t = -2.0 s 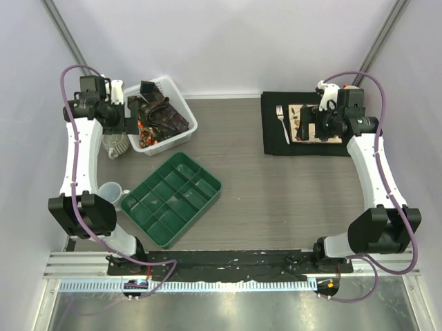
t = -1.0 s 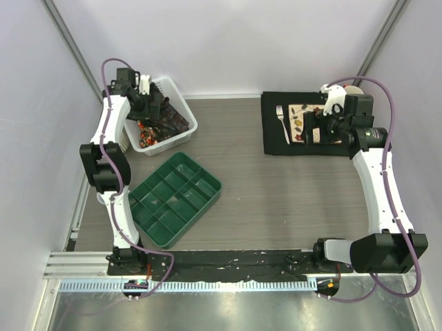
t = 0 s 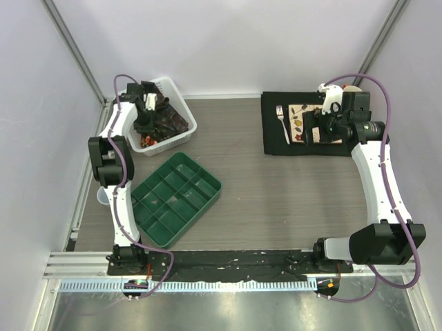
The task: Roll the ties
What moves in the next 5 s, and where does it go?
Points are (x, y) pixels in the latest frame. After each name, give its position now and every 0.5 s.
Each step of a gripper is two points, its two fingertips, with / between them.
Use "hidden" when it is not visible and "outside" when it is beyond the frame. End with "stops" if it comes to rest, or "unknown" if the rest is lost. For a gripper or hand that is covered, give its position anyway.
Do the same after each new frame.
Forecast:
floral patterned tie: (146, 137) (142, 119) (163, 108) (199, 86) (238, 125) (247, 184) (244, 188) (251, 187) (299, 182) (317, 195) (323, 199)
robot's left gripper: (150, 136)/(153, 136) (145, 103)/(146, 103) (175, 75)/(175, 75) (214, 17)/(214, 18) (244, 22)/(245, 22) (211, 137)/(211, 138) (208, 137)/(209, 137) (208, 138)/(209, 139) (235, 155)/(237, 157) (225, 165)/(234, 178) (259, 191)/(255, 210)
robot's right gripper: (303, 137)/(328, 131) (302, 138)/(326, 131) (296, 138)/(318, 130) (290, 137)/(311, 128) (286, 141)/(305, 131) (291, 183)/(305, 174) (280, 202)/(291, 193) (287, 204)/(288, 203) (367, 206)/(368, 206) (394, 213)/(394, 212) (396, 212)/(397, 212)

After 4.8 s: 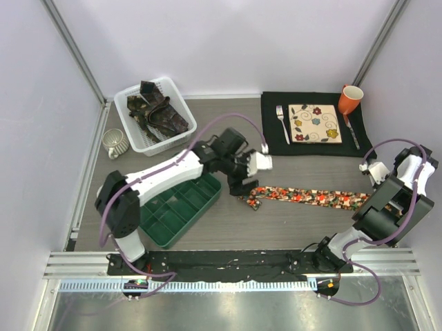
robot's left gripper: (250, 176)/(250, 196) (266, 203)/(257, 219) (244, 191)/(243, 194) (221, 167)/(222, 187) (223, 141)/(233, 166) (237, 154)/(240, 174) (247, 184)/(247, 195) (246, 202)/(245, 209) (244, 171)/(248, 200) (251, 190)/(251, 215) (257, 202)/(258, 220)
robot's right gripper: (396, 212)/(397, 212) (397, 212)/(398, 212) (413, 212)/(413, 212) (416, 210)/(416, 210) (394, 206)/(410, 191) (321, 188)/(327, 184) (306, 205)/(310, 204) (324, 212)/(329, 211) (315, 169)/(335, 158) (287, 174)/(295, 173) (287, 177)/(295, 179)

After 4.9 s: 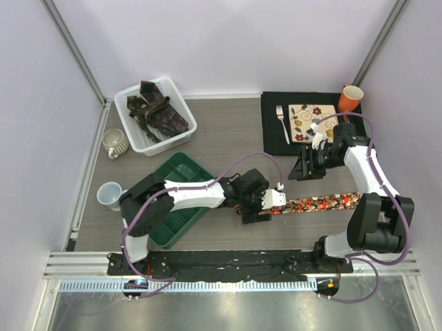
robot's left gripper: (257, 199)/(258, 221) (250, 209)/(250, 221) (244, 198)/(246, 219) (249, 207)/(250, 213) (238, 199)/(241, 218) (229, 205)/(230, 224) (229, 209)/(230, 222) (236, 210)/(237, 217) (239, 207)/(239, 212) (241, 209)/(242, 214) (248, 210)/(249, 216)
robot's right gripper: (289, 177)/(297, 179) (277, 196)/(281, 200) (270, 202)/(271, 203) (268, 205)/(269, 206) (259, 210)/(259, 210) (259, 211)/(259, 211) (259, 213)/(259, 213) (257, 213)/(257, 213) (246, 211)/(246, 211) (253, 203)/(256, 204) (253, 207)/(258, 211)

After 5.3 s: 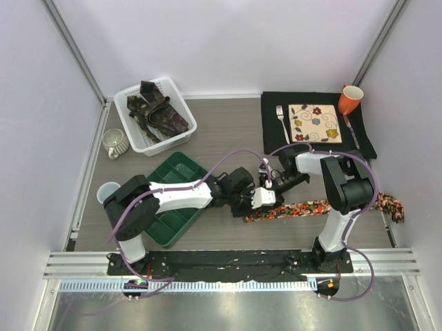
robot's left gripper: (250, 210)/(250, 216) (250, 208)/(251, 218) (245, 206)/(246, 219) (251, 211)/(251, 215) (254, 211)/(255, 215) (250, 203)/(253, 221) (249, 207)/(250, 216) (234, 208)/(235, 223) (234, 205)/(236, 220) (241, 210)/(242, 218) (252, 206)/(254, 214)

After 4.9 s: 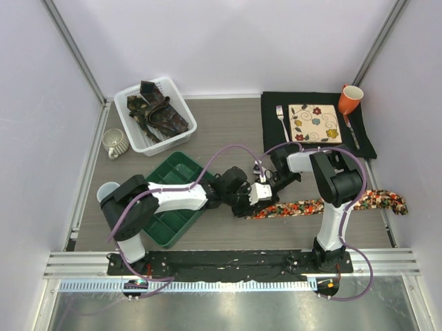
robot's left gripper: (252, 206)/(253, 214) (248, 210)/(249, 216) (247, 210)/(248, 216) (243, 210)/(245, 219) (243, 211)/(244, 217) (242, 209)/(244, 221) (240, 209)/(241, 220) (249, 205)/(250, 213) (253, 208)/(254, 217) (248, 210)/(249, 216) (247, 210)/(248, 216)

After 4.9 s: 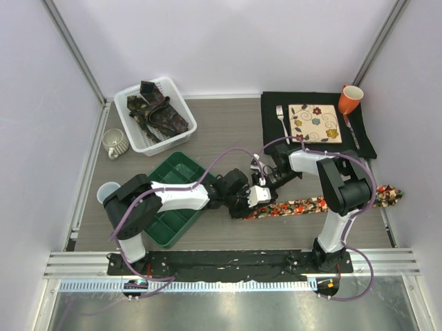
floral patterned tie: (333, 203) (333, 203) (333, 203) (333, 203) (332, 203) (331, 203) (331, 203) (330, 203) (327, 202) (321, 201) (321, 201)
robot's left gripper: (247, 210)/(248, 216) (247, 210)/(248, 216) (239, 207)/(243, 223) (244, 205)/(249, 221) (251, 207)/(253, 211) (249, 207)/(251, 211) (249, 208)/(251, 212) (236, 206)/(240, 219) (238, 205)/(242, 220) (236, 208)/(238, 218) (246, 205)/(248, 215)

